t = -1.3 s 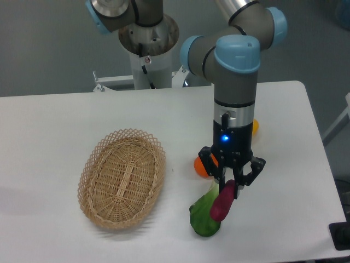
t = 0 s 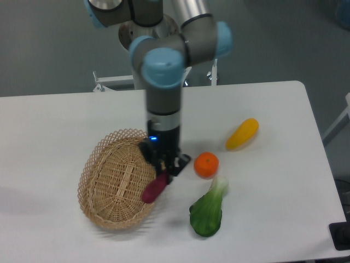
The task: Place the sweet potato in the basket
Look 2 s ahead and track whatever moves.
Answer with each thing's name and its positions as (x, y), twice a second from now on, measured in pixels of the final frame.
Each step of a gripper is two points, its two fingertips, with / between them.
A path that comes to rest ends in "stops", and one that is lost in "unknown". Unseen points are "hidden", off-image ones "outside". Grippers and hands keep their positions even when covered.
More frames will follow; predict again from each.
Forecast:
purple sweet potato: (155, 188) (135, 178) (120, 171) (124, 173) (124, 173)
black robot gripper: (159, 175)/(169, 182) (139, 167)/(149, 173) (123, 160)/(134, 167) (125, 161)/(146, 174) (145, 171)/(174, 185)

